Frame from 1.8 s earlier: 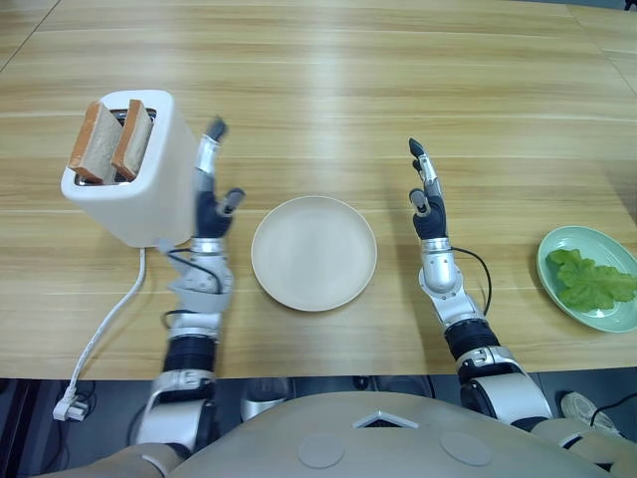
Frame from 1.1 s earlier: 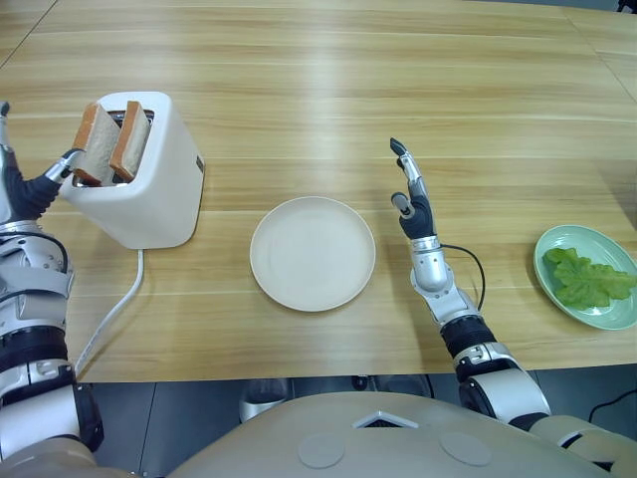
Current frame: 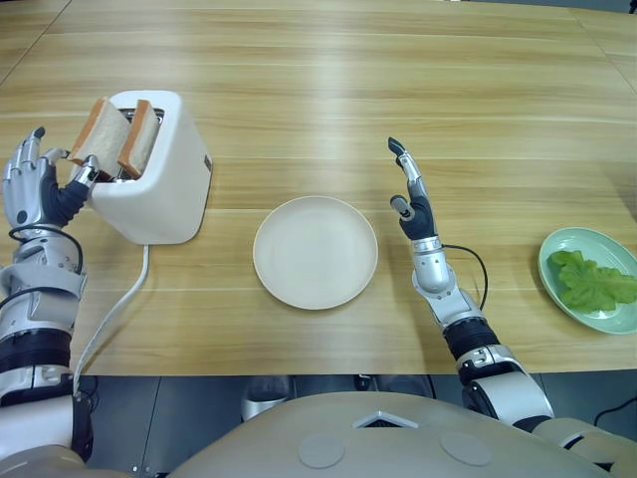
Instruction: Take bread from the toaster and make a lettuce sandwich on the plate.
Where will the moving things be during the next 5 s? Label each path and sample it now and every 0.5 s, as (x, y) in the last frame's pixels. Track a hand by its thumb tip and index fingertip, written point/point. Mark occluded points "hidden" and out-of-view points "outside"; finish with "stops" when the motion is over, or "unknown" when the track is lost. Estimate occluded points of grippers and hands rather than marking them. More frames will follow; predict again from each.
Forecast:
white bread slice: (104, 145) (105, 145) (105, 145) (104, 145) (105, 143) (105, 143) (111, 138) (104, 119) (205, 70) (330, 235) (316, 252)
left robot hand: (92, 158)/(70, 153) (87, 122)/(68, 110) (83, 105)/(43, 77) (89, 138)/(21, 93) (117, 172)/(60, 131) (99, 155)/(77, 144) (108, 150)/(85, 137) (99, 122)/(73, 110) (167, 86)/(139, 60) (311, 227)/(303, 209) (296, 246)/(286, 228)
right robot hand: (394, 199)/(389, 138) (395, 196)/(392, 136) (397, 194)/(395, 135) (399, 195)/(397, 137) (400, 198)/(398, 141) (400, 199)/(397, 142) (405, 200)/(402, 144) (407, 195)/(404, 138) (413, 188)/(415, 133) (519, 186)/(532, 111) (598, 232)/(620, 199)

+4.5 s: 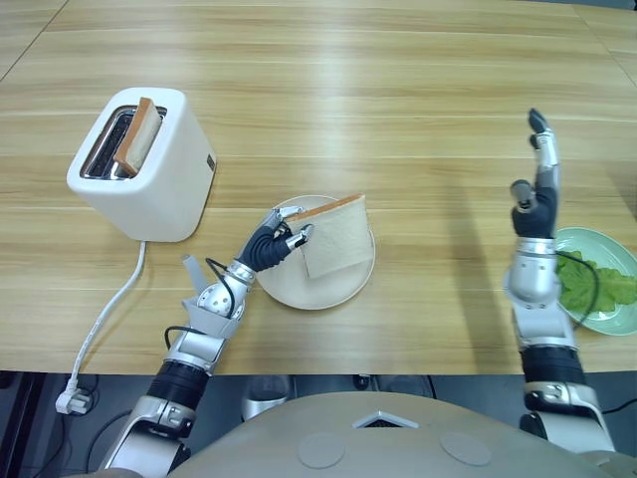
white bread slice: (330, 235) (316, 252) (314, 259) stops
white bread slice: (142, 139) (143, 144) (143, 145) (143, 145) (143, 145) (144, 142) (144, 139) (144, 139) (148, 121) (154, 91) (160, 60)
green lettuce leaf: (592, 284) (592, 284) (593, 282) (591, 281) (546, 231) (423, 215) (330, 244) (330, 252) stops
left robot hand: (311, 227)/(303, 209) (296, 246)/(286, 228) (290, 263)/(280, 224) (286, 259)/(275, 211) (267, 239)/(248, 183) (237, 218)/(196, 143) (178, 191)/(112, 122) (158, 169)/(98, 121) (156, 138)/(108, 101) (144, 97)/(103, 67) (132, 56)/(98, 34)
right robot hand: (519, 186)/(532, 111) (598, 232)/(620, 199) (586, 282)/(629, 256) (581, 293)/(610, 278) (538, 247)/(559, 227) (422, 231)/(430, 208) (337, 258)/(335, 235) (329, 271)/(327, 227) (343, 265)/(344, 206) (371, 244)/(381, 183) (400, 223)/(417, 160)

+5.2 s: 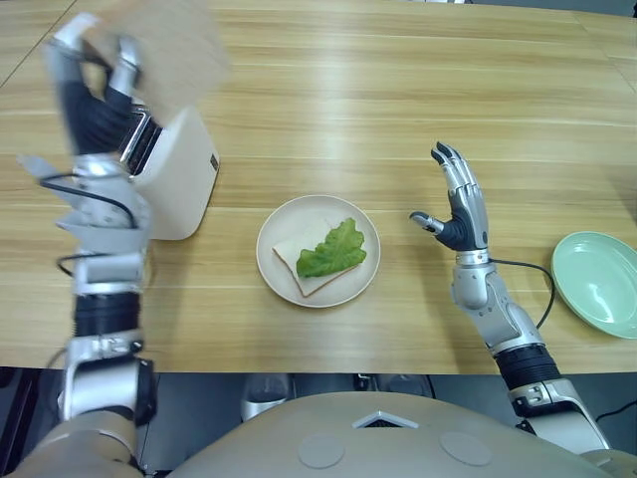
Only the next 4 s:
white bread slice: (315, 260) (315, 260) (315, 260) (311, 263) (311, 263) (311, 263) (321, 240) (321, 198) (321, 173)
white bread slice: (162, 48) (311, 220) (317, 243) (313, 246) (318, 248) (318, 248) (328, 226) (325, 184) (323, 159)
green lettuce leaf: (332, 251) (332, 251) (331, 253) (326, 257) (329, 261) (330, 261) (340, 239) (336, 196) (333, 170)
round beige plate: (317, 253) (317, 253) (317, 253) (313, 255) (313, 255) (313, 255) (321, 232) (320, 192) (318, 167)
left robot hand: (127, 40)/(96, 21) (290, 205)/(275, 196) (298, 228)/(283, 221) (292, 230)/(276, 226) (230, 194)/(189, 116) (233, 323)/(240, 305) (297, 308)/(303, 295) (310, 257)/(314, 244) (317, 227)/(320, 214)
right robot hand: (411, 215)/(432, 151) (353, 291)/(338, 210) (336, 341)/(309, 268) (320, 333)/(298, 273) (323, 335)/(304, 275) (385, 301)/(376, 285) (347, 303)/(340, 291) (349, 249)/(346, 238) (350, 217)/(349, 207)

